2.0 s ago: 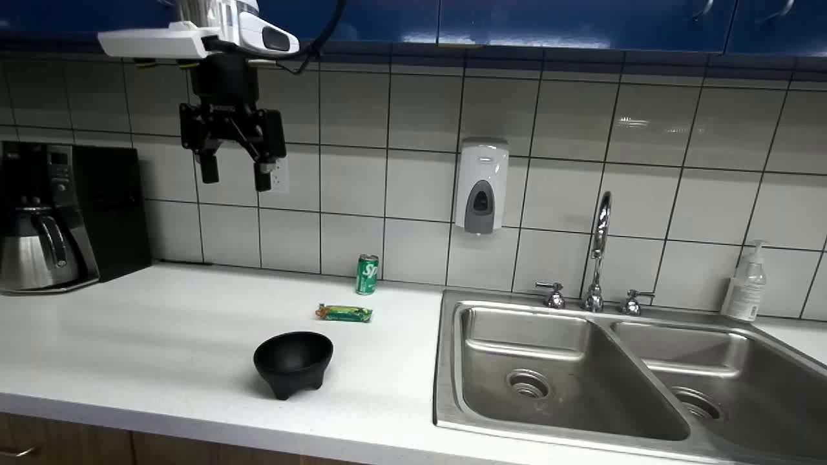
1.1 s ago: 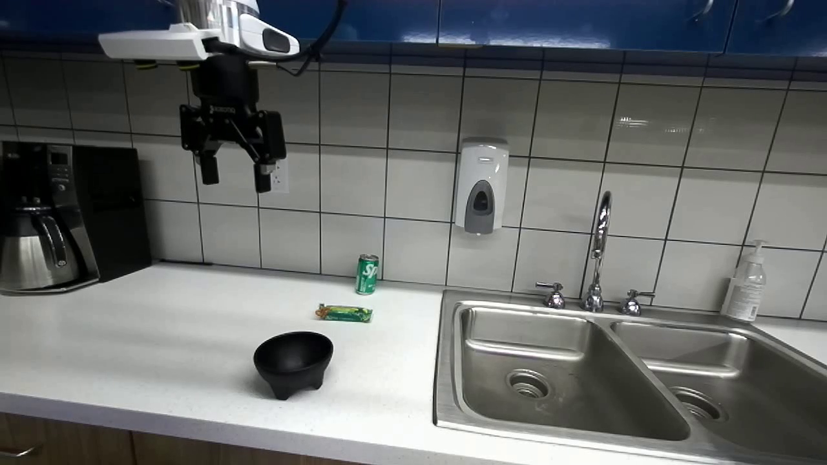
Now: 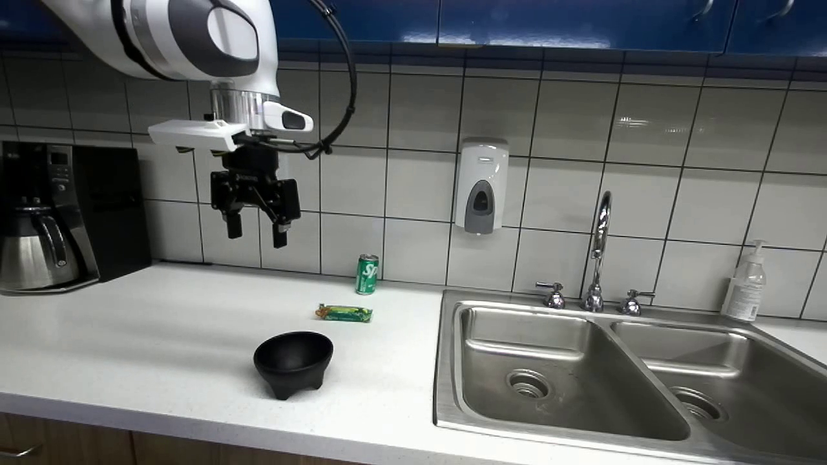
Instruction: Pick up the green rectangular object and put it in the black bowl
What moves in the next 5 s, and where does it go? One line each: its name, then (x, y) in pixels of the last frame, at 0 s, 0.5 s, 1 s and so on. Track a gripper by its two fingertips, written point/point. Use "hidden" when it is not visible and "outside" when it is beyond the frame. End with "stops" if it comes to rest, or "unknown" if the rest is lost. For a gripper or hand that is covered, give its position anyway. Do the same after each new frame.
gripper: (280, 246)/(237, 238) (287, 269)/(248, 261) (300, 274)/(268, 265) (314, 273)/(288, 263) (328, 281)/(307, 270) (338, 285)/(322, 274) (345, 296)/(332, 285) (350, 306)/(339, 294) (352, 315)/(341, 303) (352, 323)/(341, 311) (350, 322)/(343, 315)

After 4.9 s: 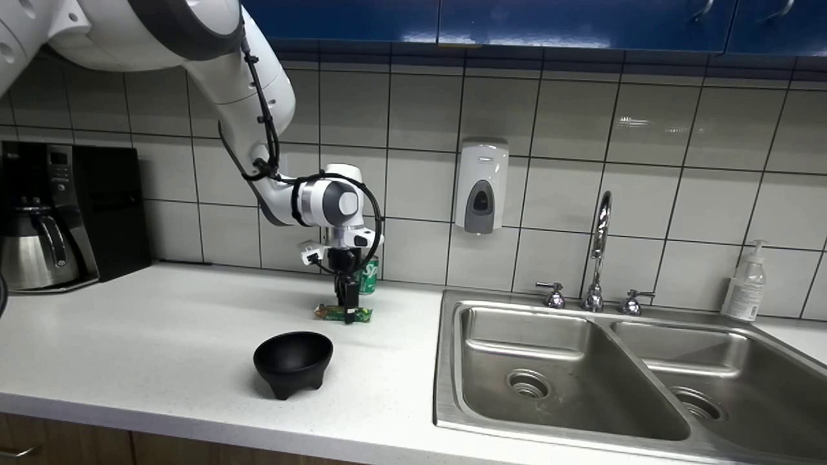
green wrapped snack bar: (344, 313) (347, 312) (350, 302) (339, 293) (327, 284) (317, 275) (318, 284) (323, 304) (315, 318) (307, 333) (302, 342)
gripper: (351, 323)/(342, 313) (351, 321)/(347, 315) (354, 311)/(350, 306) (344, 295)/(339, 290) (331, 286)/(324, 281) (322, 283)/(313, 279) (325, 292)/(315, 287) (331, 312)/(320, 307) (341, 318)/(329, 313) (322, 337)/(309, 332) (312, 349)/(299, 345)

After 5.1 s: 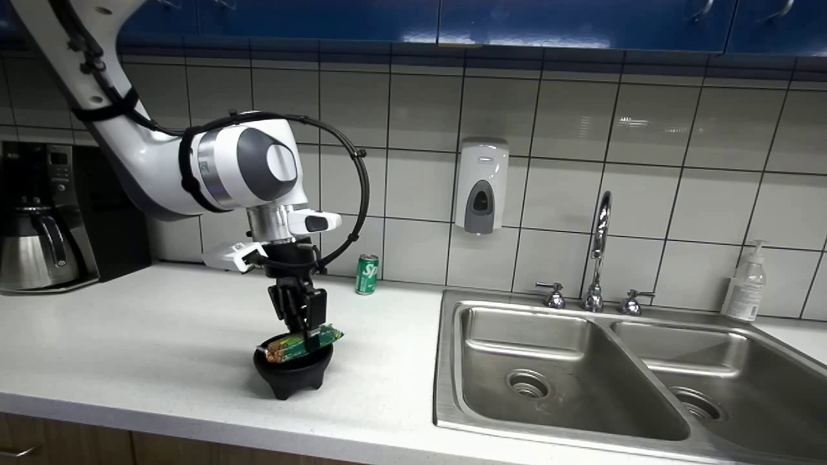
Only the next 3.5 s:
gripper: (312, 349)/(299, 345) (317, 342)/(297, 336) (314, 328)/(286, 319) (270, 304)/(237, 291) (254, 294)/(212, 284) (245, 289)/(197, 281) stops

